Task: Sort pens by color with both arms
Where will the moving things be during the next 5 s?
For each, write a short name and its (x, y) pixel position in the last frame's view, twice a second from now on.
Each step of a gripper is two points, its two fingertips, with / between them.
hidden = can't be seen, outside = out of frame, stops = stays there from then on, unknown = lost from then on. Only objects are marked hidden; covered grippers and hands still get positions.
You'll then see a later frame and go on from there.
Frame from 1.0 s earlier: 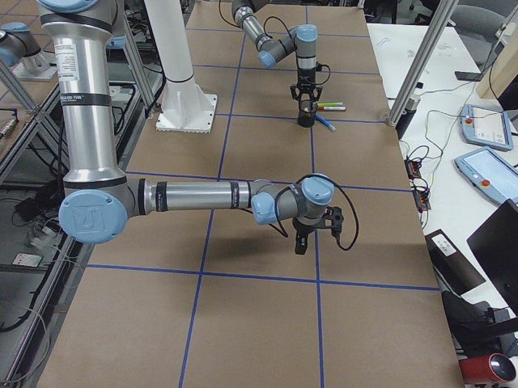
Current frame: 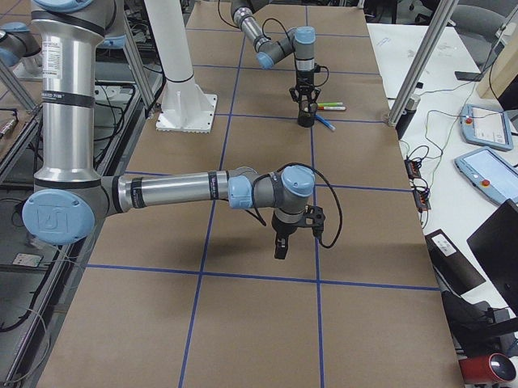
yellow marker pen: (308, 113) (308, 113) (309, 109) (311, 104) (317, 96) (326, 86) (335, 77) (341, 76) (341, 84) (336, 92) (333, 96)
robot's left gripper: (301, 110)/(309, 111) (302, 110)/(308, 111) (305, 110)/(308, 110) (307, 103)/(311, 103) (304, 95)/(308, 95) (312, 81)/(315, 81) (324, 73)/(326, 74) (328, 75)/(329, 76) (329, 85)/(330, 87) (324, 93)/(325, 95) (323, 90)/(325, 97)

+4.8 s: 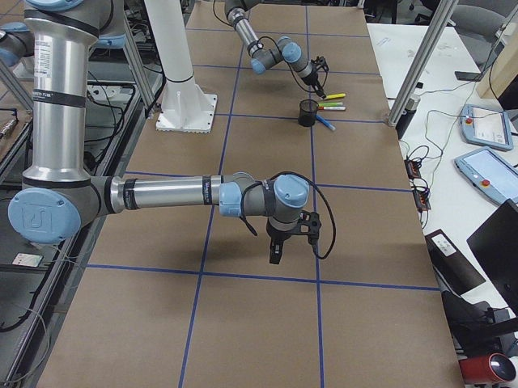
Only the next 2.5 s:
robot's left gripper: (323, 93)/(325, 97) (324, 81)/(327, 91) (329, 48)/(331, 58) (340, 8)/(339, 18) outside outside
robot's right gripper: (275, 233)/(273, 259) (274, 234)/(271, 260) (273, 236)/(270, 262) (273, 240)/(269, 267) (272, 244)/(267, 270) (271, 246)/(264, 274)

